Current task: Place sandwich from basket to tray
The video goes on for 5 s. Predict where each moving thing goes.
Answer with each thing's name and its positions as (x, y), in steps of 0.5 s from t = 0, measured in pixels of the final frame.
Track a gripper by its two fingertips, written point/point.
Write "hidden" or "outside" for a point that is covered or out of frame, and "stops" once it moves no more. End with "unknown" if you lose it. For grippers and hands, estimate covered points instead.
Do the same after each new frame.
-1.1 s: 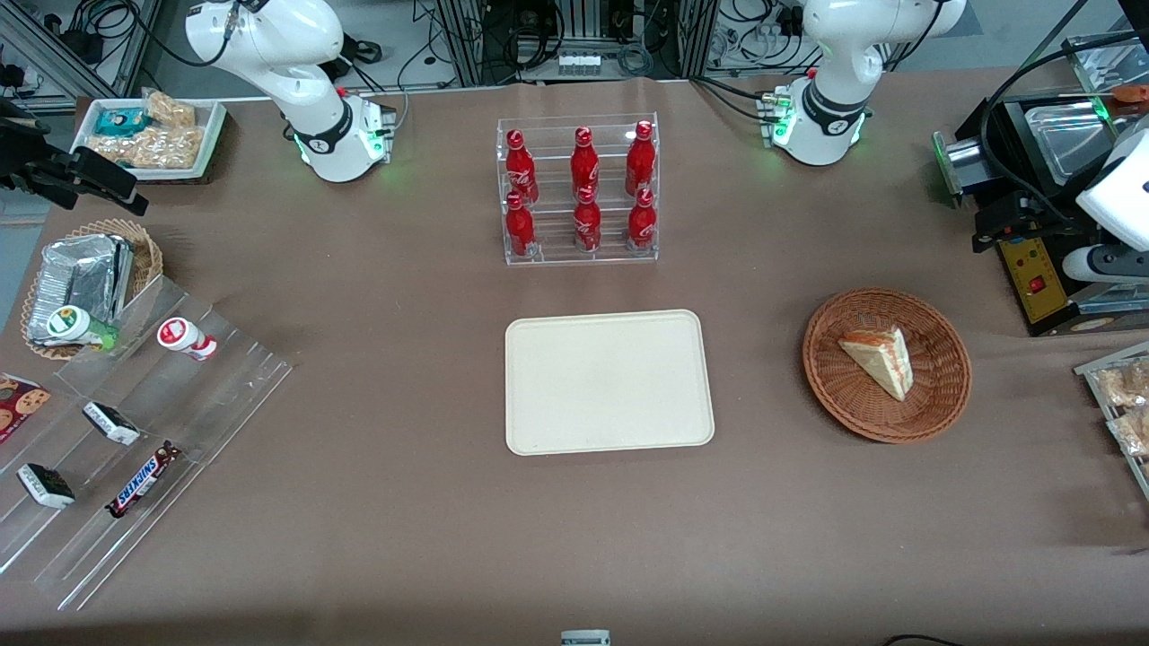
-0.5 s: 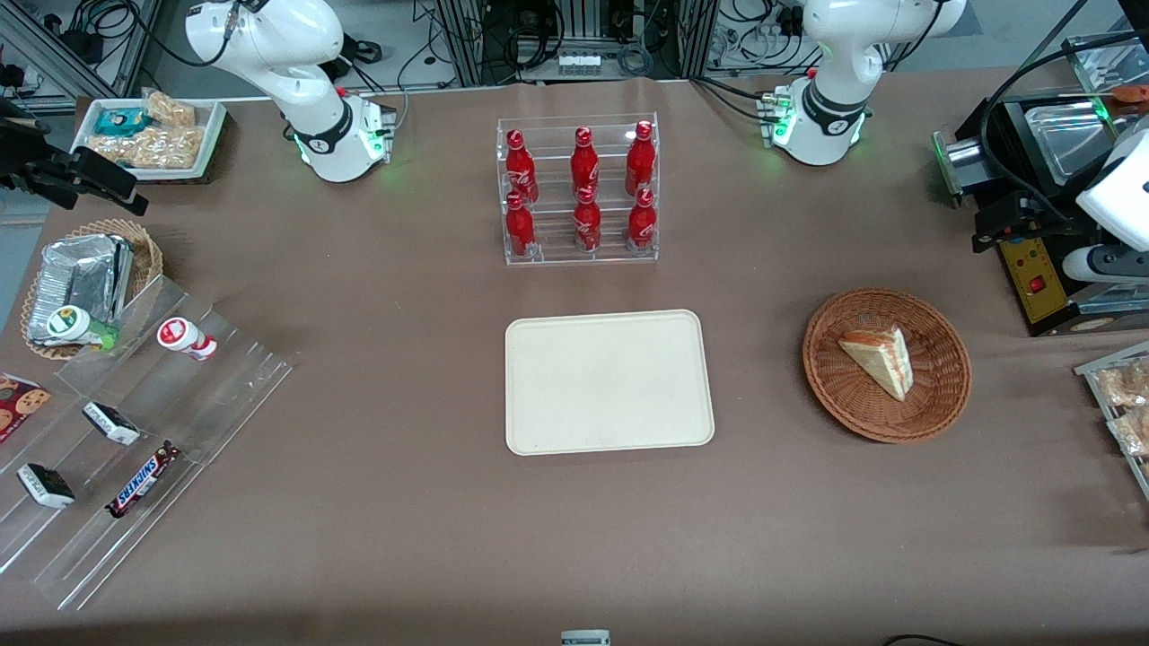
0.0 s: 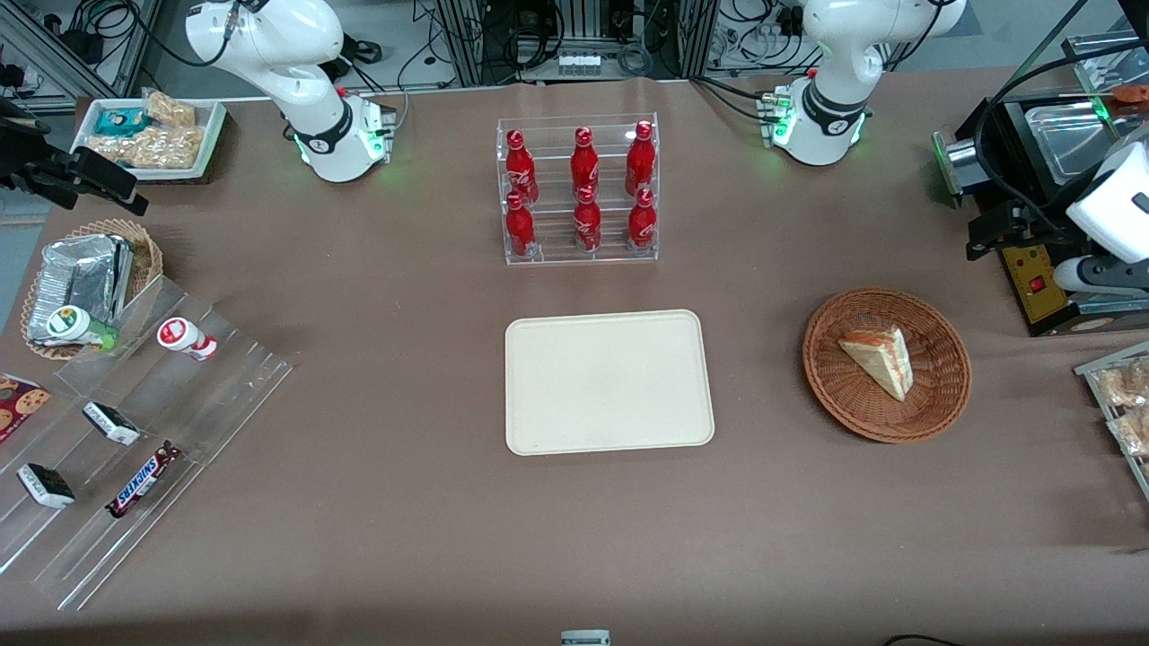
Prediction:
triangular sandwich: (882, 359) (882, 359) (882, 359) (882, 359) (882, 359) (881, 361) (864, 379) (704, 397) (615, 382) stops
gripper: (972, 253)/(1049, 257) (942, 286)/(1011, 291) (907, 338)/(965, 339) (883, 354)/(927, 332) (880, 365)/(903, 326) (881, 354)/(892, 330) (875, 368)/(880, 360) (700, 385)/(706, 381) (601, 360)/(608, 357) (609, 355)/(616, 352) (593, 361)/(628, 348)

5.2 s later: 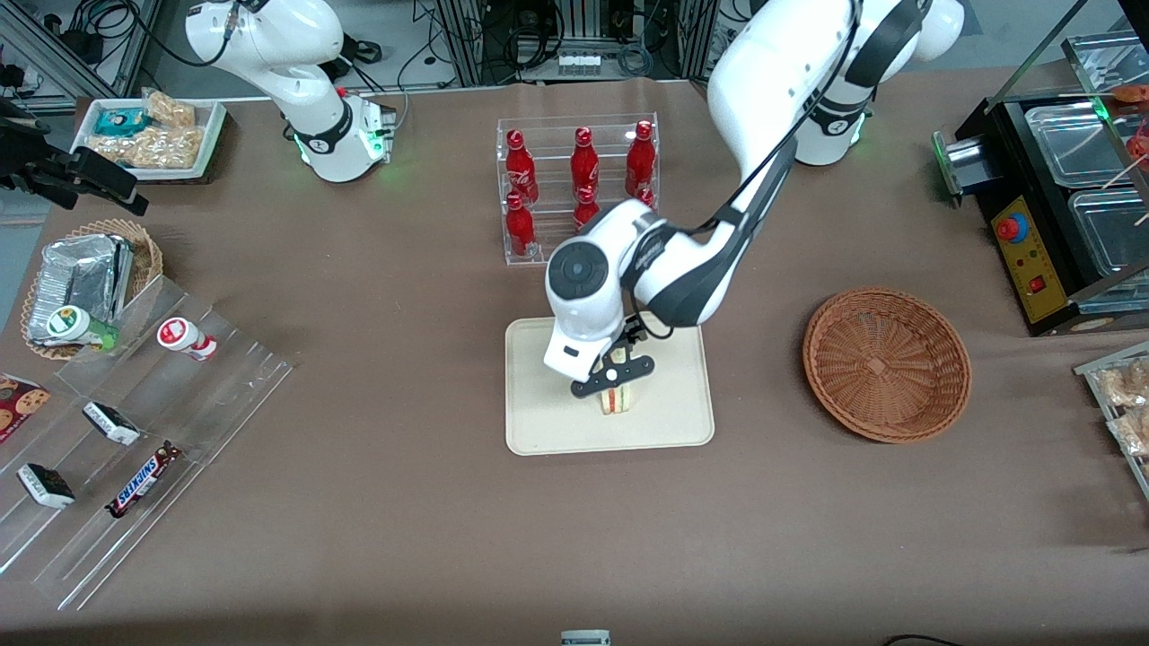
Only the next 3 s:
gripper: (580, 365)/(626, 348) (635, 372)/(690, 345) (796, 374)/(851, 349) (887, 332)/(947, 315) (934, 294)/(1002, 290) (931, 275)/(1000, 272) (935, 258)/(1007, 258)

